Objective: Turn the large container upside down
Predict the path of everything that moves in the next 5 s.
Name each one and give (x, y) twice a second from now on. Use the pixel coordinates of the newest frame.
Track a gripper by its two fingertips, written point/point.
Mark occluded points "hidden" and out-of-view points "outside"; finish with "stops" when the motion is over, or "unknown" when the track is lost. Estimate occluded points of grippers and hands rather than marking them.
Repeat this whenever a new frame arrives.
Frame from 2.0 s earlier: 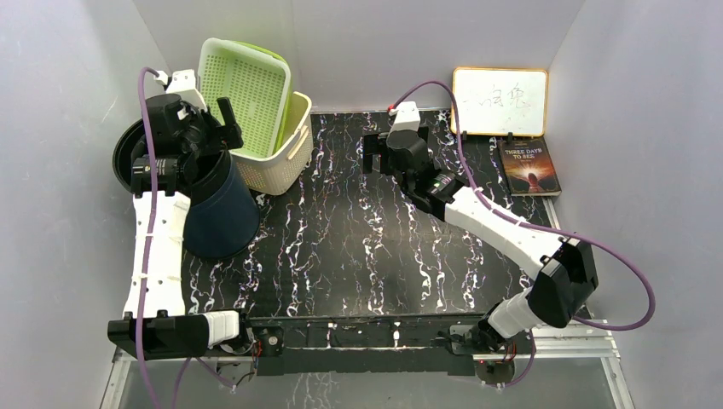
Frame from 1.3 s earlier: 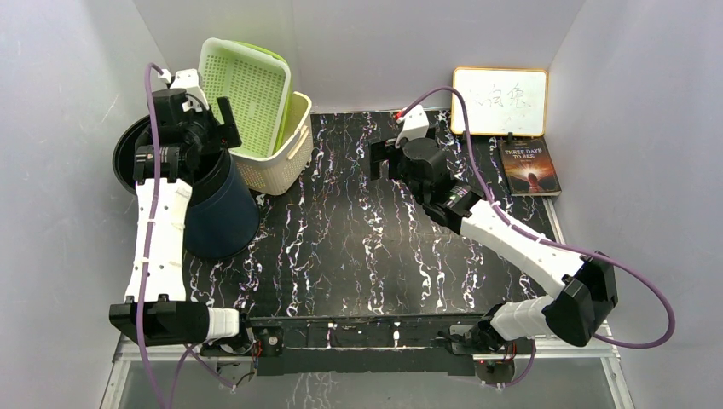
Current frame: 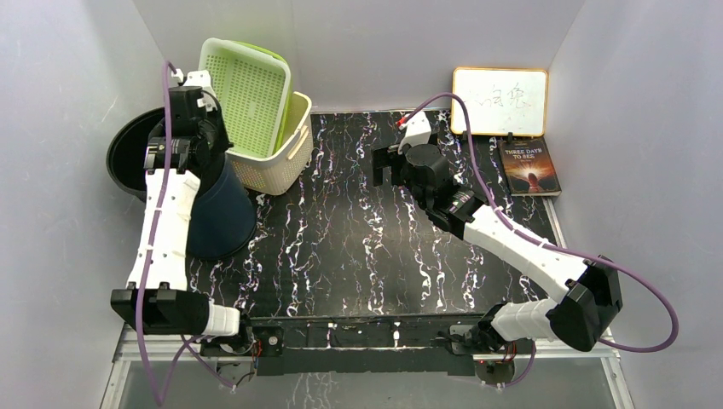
black ribbed bin: (176, 173) (161, 157) (147, 144) (141, 105) (218, 84) (287, 121) (335, 144) (381, 165) (417, 181) (429, 206) (414, 183)
robot's left gripper: (220, 138)/(223, 138) (205, 127)/(208, 127) (179, 94)/(183, 93) (152, 64)/(157, 63) (199, 50)/(203, 50) (264, 84)/(266, 83) (309, 85)/(311, 85) (390, 135)/(393, 135) (415, 146)/(417, 146) (403, 167)/(404, 166) (371, 160)/(371, 159)
robot's right gripper: (373, 160)/(409, 151) (374, 165)/(409, 157) (374, 166)/(409, 158) (380, 160)/(417, 155) (440, 127)/(477, 137) (465, 119)/(500, 134) (465, 120)/(500, 134) (475, 119)/(509, 135) (476, 125)/(508, 142) (475, 131)/(506, 148) (473, 132)/(504, 148)

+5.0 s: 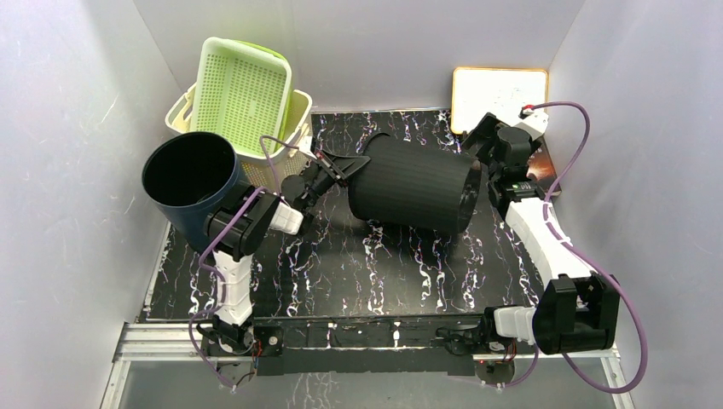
black ribbed bin: (413, 183) (409, 176) (405, 177) (401, 201) (402, 218) (409, 222) (421, 219) (474, 203) (514, 204) stops
white perforated basket: (243, 98) (235, 95) (229, 93) stops
cream woven basket: (244, 138) (236, 135) (230, 133) stops
robot's left gripper: (370, 160)/(370, 159) (363, 163)/(363, 162) (352, 174)/(352, 173) (364, 196)/(368, 189) (358, 204)/(381, 194) (318, 242)/(346, 238) (347, 242)/(373, 246) (407, 215)/(429, 226) (455, 225)/(471, 239) (419, 220)/(440, 240) (324, 154)/(361, 170)
robot's right gripper: (473, 132)/(504, 149) (469, 133)/(499, 149) (476, 83)/(508, 99) (468, 89)/(500, 103) (465, 99)/(497, 111) (460, 111)/(492, 122) (460, 109)/(493, 120) (468, 100)/(502, 113) (475, 68)/(510, 80) (465, 81)/(499, 90) (444, 120)/(474, 127)

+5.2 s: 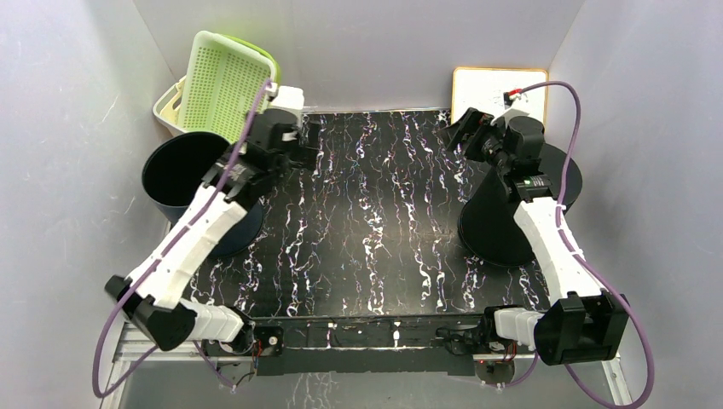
black ribbed bin: (519, 204) (519, 204) (521, 205) (523, 206) (525, 206) (527, 206) (528, 206) (530, 206) (531, 206) (532, 206) (539, 207)
dark blue bin: (204, 194) (204, 194) (205, 195) (204, 199) (200, 209) (215, 216) (247, 214) (282, 194) (284, 193) (282, 195) (303, 191)
robot's left gripper: (268, 143)/(309, 149) (220, 153)/(261, 153) (215, 176)/(246, 174) (228, 181)/(243, 179) (229, 184)/(241, 184) (251, 192)/(264, 192) (290, 199)/(301, 200) (301, 189)/(332, 195) (299, 184)/(320, 191) (316, 194)/(318, 195) (335, 186)/(337, 187)
robot's right gripper: (441, 130)/(470, 137) (438, 136)/(467, 142) (438, 142)/(467, 148) (439, 146)/(468, 152) (440, 145)/(469, 152) (444, 144)/(473, 151) (445, 143)/(475, 151) (446, 144)/(476, 152) (447, 144)/(477, 153) (447, 144)/(478, 153) (458, 144)/(489, 155)

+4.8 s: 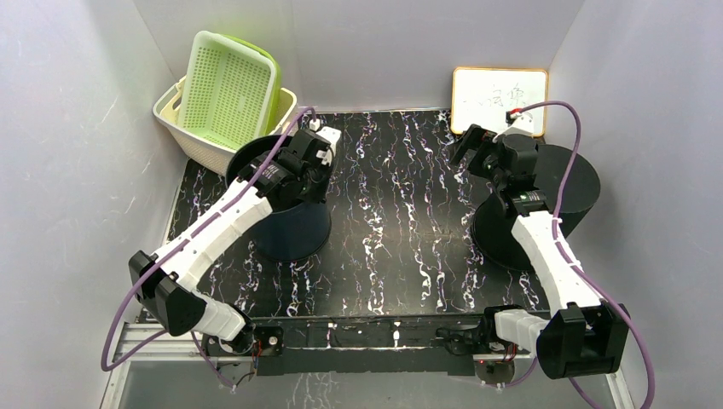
black ribbed bin: (534, 207) (548, 209) stops
dark blue bin: (280, 199) (349, 176) (390, 177) (397, 176) (405, 174) (412, 173) (392, 173) (422, 158) (420, 158) (395, 158) (407, 152)
robot's left gripper: (321, 192)/(324, 193) (363, 161)/(365, 161) (381, 166)/(382, 166) (363, 177)/(364, 177) (359, 173)/(359, 172) (381, 161)/(381, 160) (353, 167)/(353, 166) (390, 136)/(390, 135) (389, 149)/(388, 148) (356, 151)/(355, 150) (361, 141)/(360, 140)
robot's right gripper: (452, 145)/(483, 155) (469, 141)/(500, 155) (472, 139)/(503, 154) (472, 137)/(503, 152) (472, 138)/(503, 152) (472, 139)/(503, 154) (463, 139)/(493, 152) (461, 135)/(491, 147) (465, 129)/(495, 140) stops

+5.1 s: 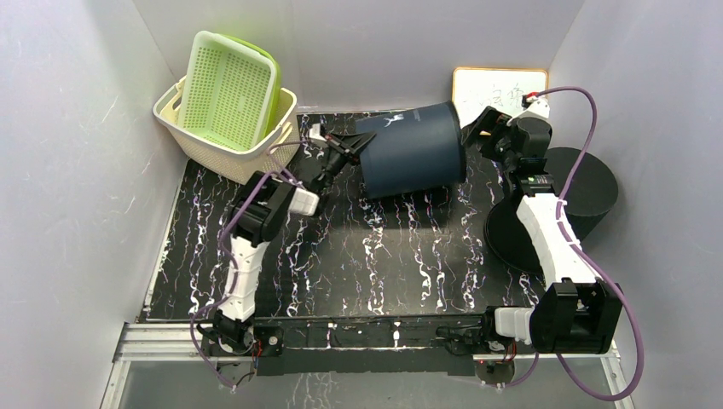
dark blue bin: (411, 150) (429, 144) (409, 155) (390, 167) (372, 181) (385, 196) (398, 210) (423, 227) (445, 241) stops
robot's left gripper: (376, 133)/(376, 132) (390, 140)/(390, 139) (353, 143)/(351, 142) (330, 156)/(327, 152) (335, 189)/(334, 176) (334, 199)/(333, 180) (335, 213)/(336, 194) (383, 220)/(393, 208) (418, 215)/(432, 206) (376, 208)/(403, 211) (304, 127)/(336, 133)
robot's right gripper: (465, 127)/(496, 139) (468, 126)/(499, 138) (468, 126)/(499, 137) (465, 126)/(496, 138) (464, 127)/(494, 138) (463, 130)/(493, 140) (445, 131)/(474, 139) (423, 114)/(452, 116) (413, 120)/(441, 118) (412, 122)/(440, 121) (408, 126)/(435, 124)

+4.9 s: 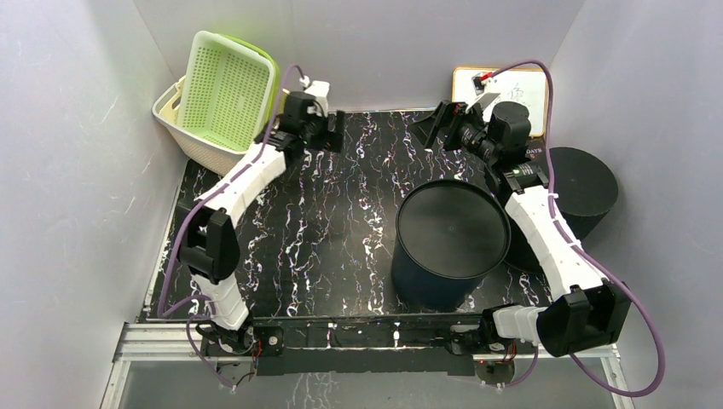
white perforated basket: (228, 93) (228, 93) (228, 93) (228, 93) (228, 93) (223, 92) (219, 92) (230, 87) (263, 81) (299, 81) (354, 119)
robot's left gripper: (312, 136)/(343, 141) (268, 109)/(300, 113) (236, 99)/(266, 100) (247, 104)/(269, 104) (252, 98)/(270, 99) (264, 101)/(269, 101) (247, 94)/(250, 95) (228, 80)/(232, 79) (230, 30)/(233, 31) (298, 45)/(298, 46) (355, 87)/(355, 86)
robot's right gripper: (408, 125)/(435, 123) (405, 134)/(431, 133) (402, 135)/(428, 135) (400, 139)/(426, 139) (399, 141)/(425, 142) (399, 142)/(424, 142) (399, 143)/(424, 144) (399, 145)/(424, 146) (422, 126)/(450, 132) (454, 112)/(481, 124) (462, 106)/(490, 119)

